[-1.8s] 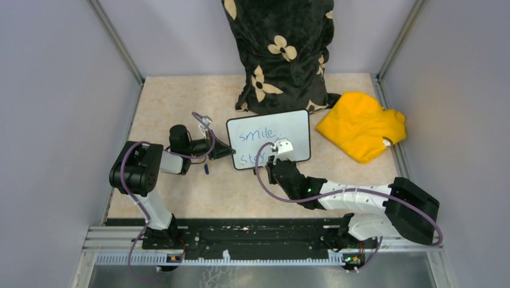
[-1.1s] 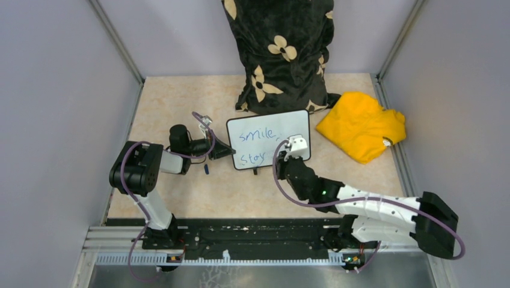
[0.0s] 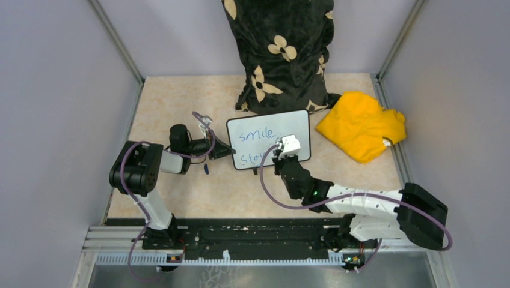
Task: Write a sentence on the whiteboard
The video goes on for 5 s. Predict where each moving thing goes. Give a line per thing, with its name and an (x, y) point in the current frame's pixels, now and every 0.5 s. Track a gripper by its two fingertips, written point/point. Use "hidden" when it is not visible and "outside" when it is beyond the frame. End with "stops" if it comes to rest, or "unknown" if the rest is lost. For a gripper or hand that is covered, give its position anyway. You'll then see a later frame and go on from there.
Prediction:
robot's right gripper: (275, 151)/(278, 150) (273, 150)/(276, 149) (274, 151)/(276, 150) (274, 153)/(277, 153) (275, 158)/(277, 157) (275, 161)/(277, 161) (275, 164)/(277, 163) (276, 161)/(278, 161) (278, 157)/(280, 156) stops

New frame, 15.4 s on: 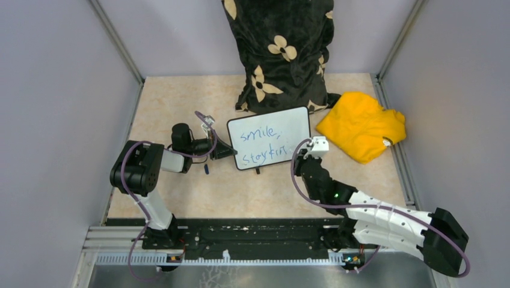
white marker pen: (300, 156) (300, 149) (299, 146) (299, 146) (300, 150) (301, 157) stops
robot's right gripper: (296, 153)/(299, 153) (298, 144)/(300, 144) (297, 141)/(299, 141) (297, 142)/(299, 142) (299, 147)/(301, 147) (300, 156)/(303, 156) (300, 154)/(302, 154) (298, 149)/(300, 150) (294, 150)/(297, 150) (294, 152)/(297, 152) (297, 154)/(299, 154)

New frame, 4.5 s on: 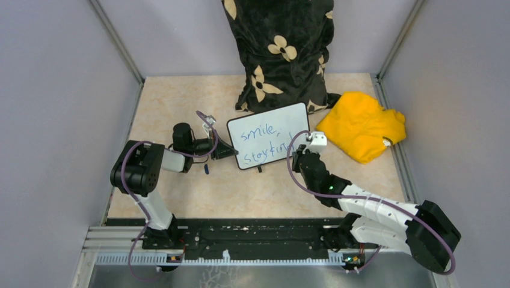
robot's right gripper: (295, 152)/(297, 152) (297, 154)/(300, 154) (300, 152)/(302, 152) (299, 151)/(301, 151) (284, 156)/(286, 156) (283, 149)/(285, 149) (283, 148)/(285, 148) (284, 148)/(286, 148) (284, 149)/(286, 149) (286, 149)/(288, 149) (306, 149)/(308, 149)

